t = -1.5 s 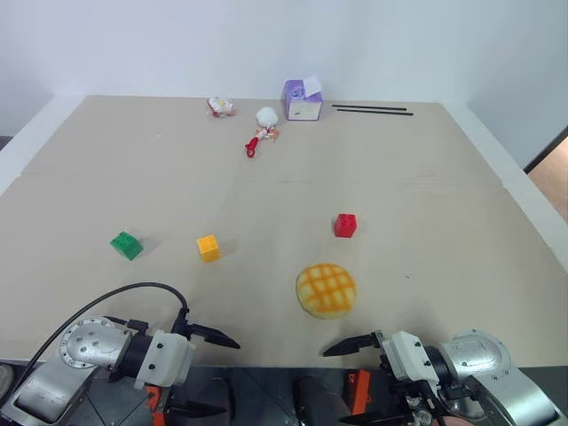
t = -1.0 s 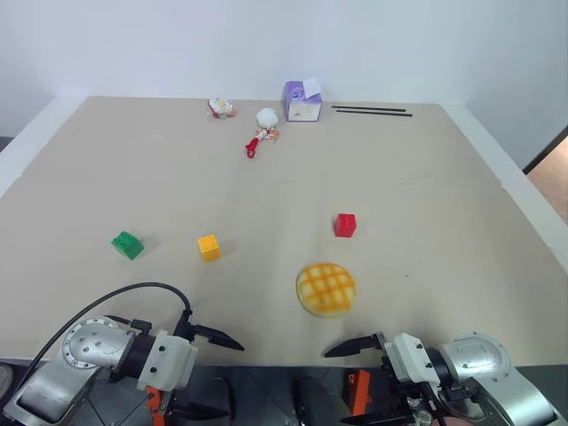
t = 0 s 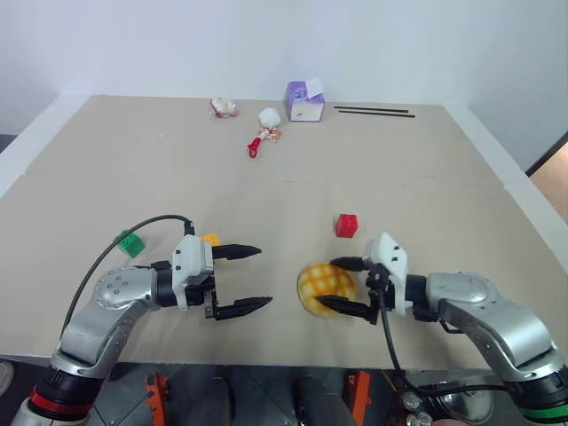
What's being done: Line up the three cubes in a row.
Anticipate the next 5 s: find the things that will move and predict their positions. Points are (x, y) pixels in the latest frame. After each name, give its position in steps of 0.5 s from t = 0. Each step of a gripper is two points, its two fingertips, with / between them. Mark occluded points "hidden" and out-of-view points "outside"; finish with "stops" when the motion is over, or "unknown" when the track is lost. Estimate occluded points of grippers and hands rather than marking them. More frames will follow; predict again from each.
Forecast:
round bread bun: (326, 289) (389, 269) (452, 249) (505, 235) (502, 240) (499, 244) stops
red cube: (345, 225) (345, 225) (345, 225) (345, 225) (345, 225) (345, 225) (345, 225) (346, 223) (330, 234) (321, 276) (317, 286)
left gripper: (262, 251)/(272, 298) (302, 230)/(317, 275) (342, 208)/(361, 252) (377, 195)/(400, 237) (336, 196)/(358, 234) (295, 197)/(316, 231) (288, 196)/(309, 231) (289, 194)/(311, 229) (269, 232)/(280, 272) (268, 251)/(274, 296) (268, 253)/(274, 299)
right gripper: (329, 262)/(315, 297) (390, 247)/(377, 276) (451, 231)/(438, 254) (502, 221)/(489, 240) (431, 212)/(425, 235) (360, 202)/(361, 230) (341, 208)/(330, 231) (345, 212)/(335, 227) (321, 225)/(312, 240) (306, 269)/(307, 289) (298, 274)/(306, 312)

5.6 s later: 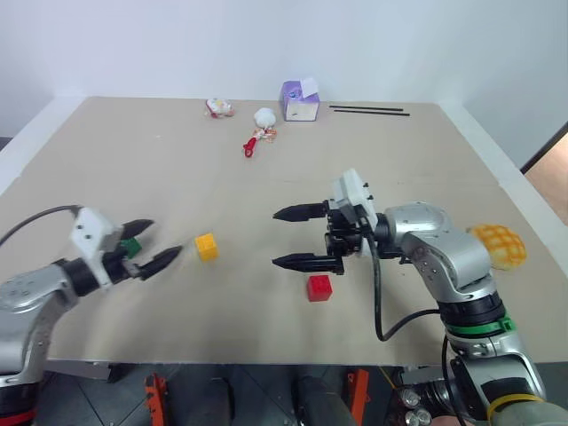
green cube: (127, 245) (124, 245) (121, 246) (144, 252) (202, 265) (260, 278) (264, 283) (268, 285) stops
left gripper: (154, 221)/(183, 247) (127, 227)/(157, 247) (121, 232)/(149, 250) (146, 242)/(165, 255) (210, 256)/(221, 272) (274, 270)/(276, 289) (272, 256)/(278, 282) (267, 237)/(278, 270) (238, 208)/(258, 240) (226, 222)/(243, 248) (213, 236)/(227, 257)
right gripper: (272, 217)/(272, 261) (262, 215)/(260, 260) (259, 215)/(257, 261) (270, 217)/(267, 264) (299, 224)/(296, 270) (328, 230)/(326, 277) (330, 230)/(328, 277) (331, 228)/(327, 275) (326, 214)/(321, 261) (322, 217)/(317, 263) (318, 219)/(314, 266)

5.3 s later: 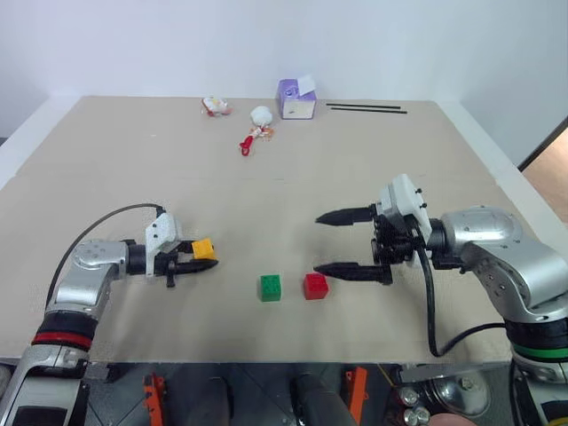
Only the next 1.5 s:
yellow cube: (203, 250) (211, 267) (218, 279) (224, 288)
left gripper: (206, 244)/(218, 262) (221, 260)/(224, 286) (229, 271)/(228, 306) (239, 279)/(234, 319)
right gripper: (315, 221)/(312, 268) (313, 233)/(314, 282) (312, 238)/(313, 286) (311, 241)/(311, 288)

